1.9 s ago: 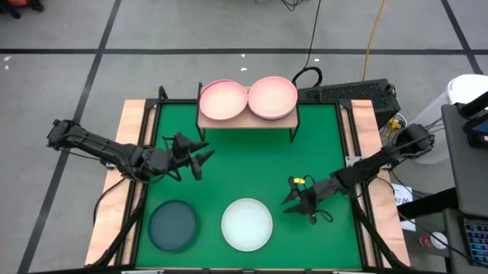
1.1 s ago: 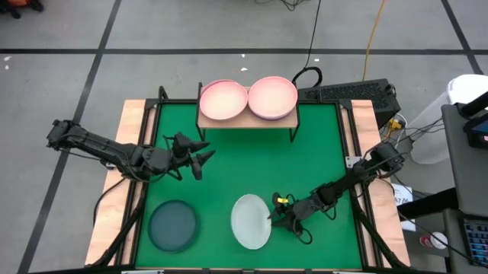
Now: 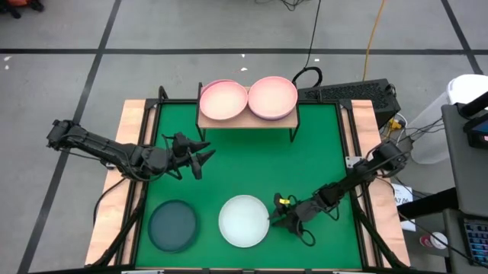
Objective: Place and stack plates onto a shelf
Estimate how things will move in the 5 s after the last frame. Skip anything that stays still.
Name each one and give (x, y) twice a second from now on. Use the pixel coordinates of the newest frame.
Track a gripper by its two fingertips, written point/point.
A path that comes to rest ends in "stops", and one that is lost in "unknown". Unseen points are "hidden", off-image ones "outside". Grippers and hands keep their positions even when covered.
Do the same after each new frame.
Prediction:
white plate: (244, 221) (243, 221) (242, 221) (242, 221) (242, 219) (244, 208) (246, 168) (235, 110) (222, 93) (221, 97) (222, 97)
robot's left gripper: (212, 143)/(216, 150) (212, 143)/(216, 150) (212, 143)/(216, 150) (212, 143)/(216, 150) (212, 143)/(216, 150) (213, 143)/(217, 150) (209, 129)/(212, 138) (206, 121)/(210, 131) (206, 123)/(211, 133) (207, 124)/(211, 134) (209, 143)/(213, 152)
robot's right gripper: (270, 226)/(266, 221) (267, 224)/(265, 220) (268, 228)/(264, 223) (268, 229)/(263, 223) (264, 229)/(260, 224) (262, 227)/(262, 227) (255, 200)/(255, 200) (237, 126)/(237, 126) (225, 118)/(225, 118) (228, 115)/(228, 108) (258, 138)/(256, 129)

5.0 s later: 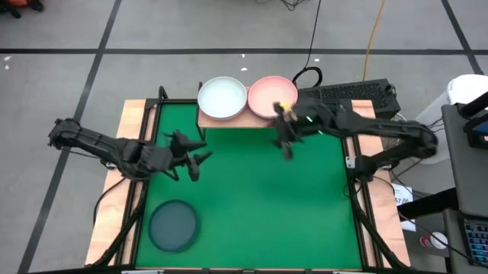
dark teal plate: (173, 226) (173, 226) (173, 226) (173, 226) (173, 226) (197, 225) (206, 174) (214, 123) (219, 90) (221, 96) (221, 96)
robot's left gripper: (209, 143)/(213, 152) (213, 180)/(216, 188) (184, 204)/(187, 211) (182, 198)/(184, 205) (180, 199)/(181, 205) (188, 204)/(188, 204) (201, 153)/(201, 153) (205, 95)/(205, 95) (195, 84)/(197, 84) (198, 90)/(205, 91) (187, 83)/(189, 85)
robot's right gripper: (258, 138)/(256, 129) (297, 166)/(295, 157) (303, 169)/(301, 160) (302, 168)/(300, 159) (302, 168)/(300, 159) (302, 168)/(300, 159) (305, 166)/(304, 158) (307, 166)/(305, 157) (307, 166)/(305, 157) (307, 166)/(305, 157) (321, 155)/(320, 147)

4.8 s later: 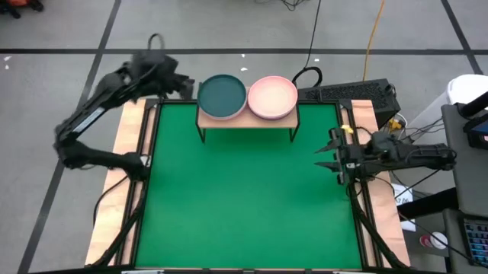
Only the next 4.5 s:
robot's left gripper: (190, 78)/(195, 81) (186, 105)/(186, 105) (185, 126)/(185, 126) (190, 140)/(190, 140) (193, 143)/(193, 143) stops
robot's right gripper: (313, 163)/(312, 155) (330, 152)/(330, 151) (313, 160)/(313, 160) (307, 162)/(307, 162) stops

